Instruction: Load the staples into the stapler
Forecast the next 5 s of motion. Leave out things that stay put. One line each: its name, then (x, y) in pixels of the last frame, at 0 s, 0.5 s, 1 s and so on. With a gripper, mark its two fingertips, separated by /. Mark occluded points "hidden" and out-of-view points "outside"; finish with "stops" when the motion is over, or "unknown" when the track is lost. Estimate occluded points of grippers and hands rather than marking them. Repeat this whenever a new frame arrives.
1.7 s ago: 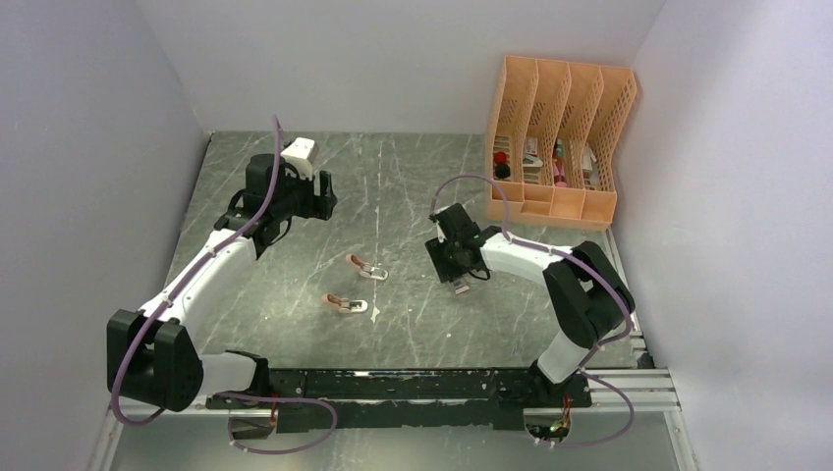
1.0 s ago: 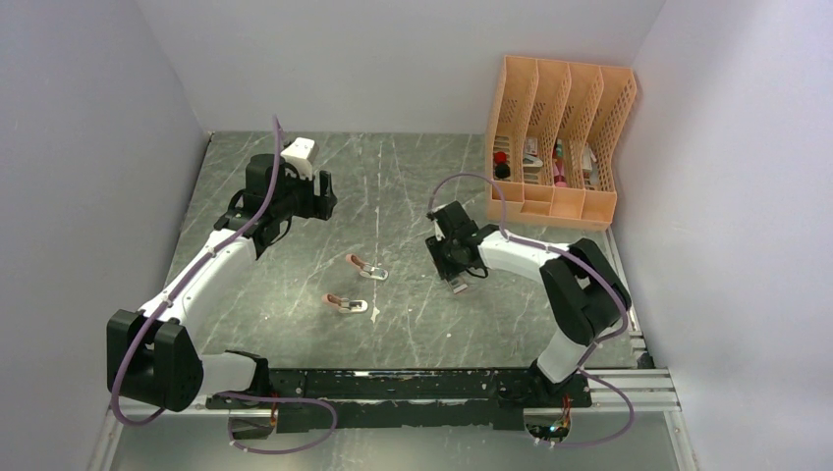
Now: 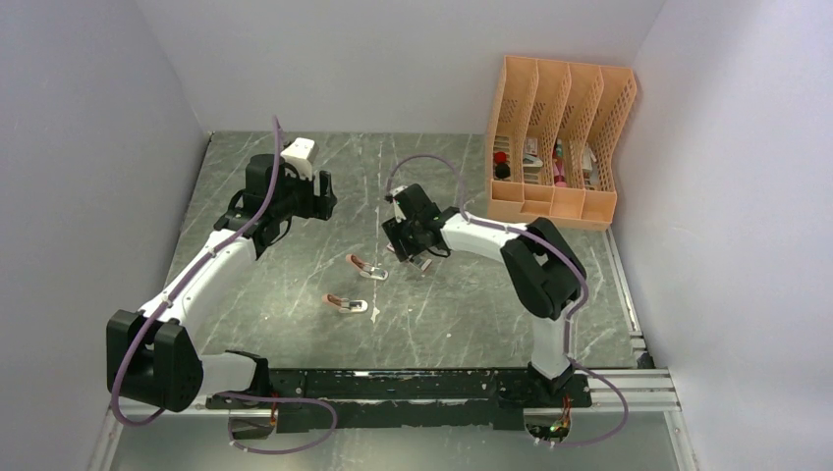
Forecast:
robot's right gripper: (397, 254)/(415, 244) (407, 242)/(415, 233) (412, 257)/(417, 251) stops

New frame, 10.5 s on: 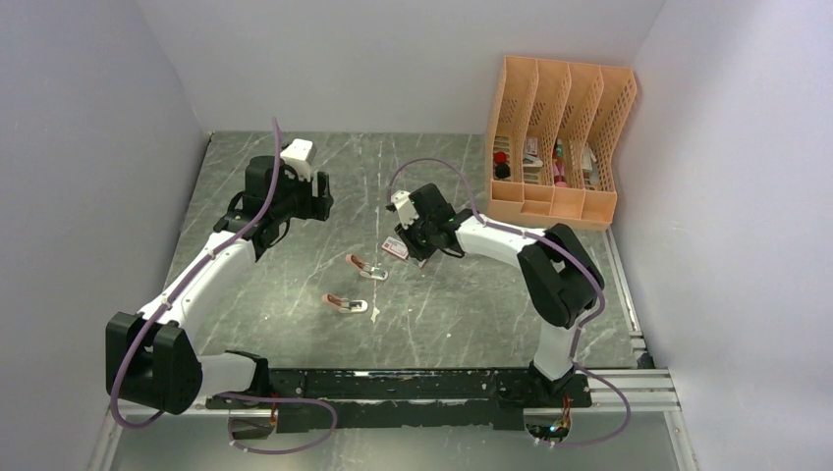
robot's right gripper: (411, 254)/(415, 250) (411, 253)/(415, 248) (406, 272)/(410, 267) (398, 317)/(401, 312) (399, 328)/(407, 315) (391, 316)/(406, 301) (402, 308)/(420, 296) (406, 305)/(420, 297) (407, 310)/(420, 303) stops

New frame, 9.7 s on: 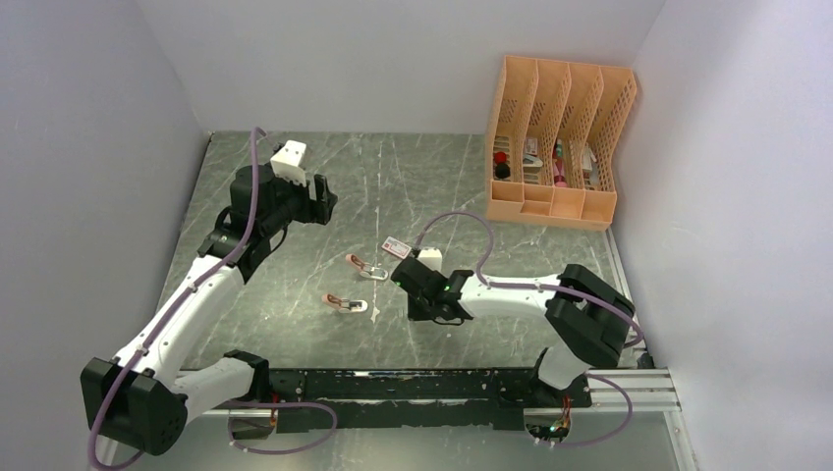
robot's left gripper: (308, 188)/(337, 197) (308, 189)/(337, 197) (308, 189)/(337, 197) (308, 189)/(337, 197) (307, 190)/(337, 198) (308, 171)/(341, 187) (345, 172)/(366, 219) (377, 178)/(388, 226) (398, 193)/(402, 226) (399, 199)/(402, 222) (399, 203)/(401, 218)
robot's right gripper: (412, 312)/(413, 312) (400, 302)/(405, 302) (400, 308)/(405, 307) (403, 309)/(403, 309) (404, 307)/(404, 307) (412, 250)/(412, 250) (399, 188)/(399, 188) (393, 199)/(393, 199) stops

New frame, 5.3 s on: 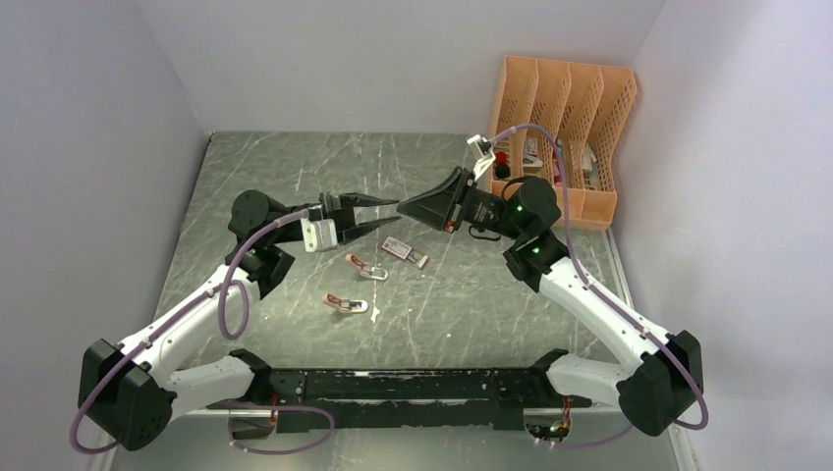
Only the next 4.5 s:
robot's left gripper: (399, 203)/(401, 218) (396, 204)/(398, 221) (381, 188)/(393, 215) (339, 180)/(362, 195) (337, 186)/(361, 200) (337, 186)/(360, 200) (336, 185)/(360, 200) (335, 184)/(359, 199) (325, 173)/(353, 192) (333, 184)/(361, 217)
robot's right gripper: (399, 205)/(399, 203) (420, 198)/(423, 197) (435, 231)/(440, 231) (416, 221)/(425, 220) (406, 224)/(426, 220) (408, 238)/(422, 234) (411, 237)/(419, 235) (411, 237)/(417, 235) (413, 198)/(418, 197) (408, 163)/(411, 162)

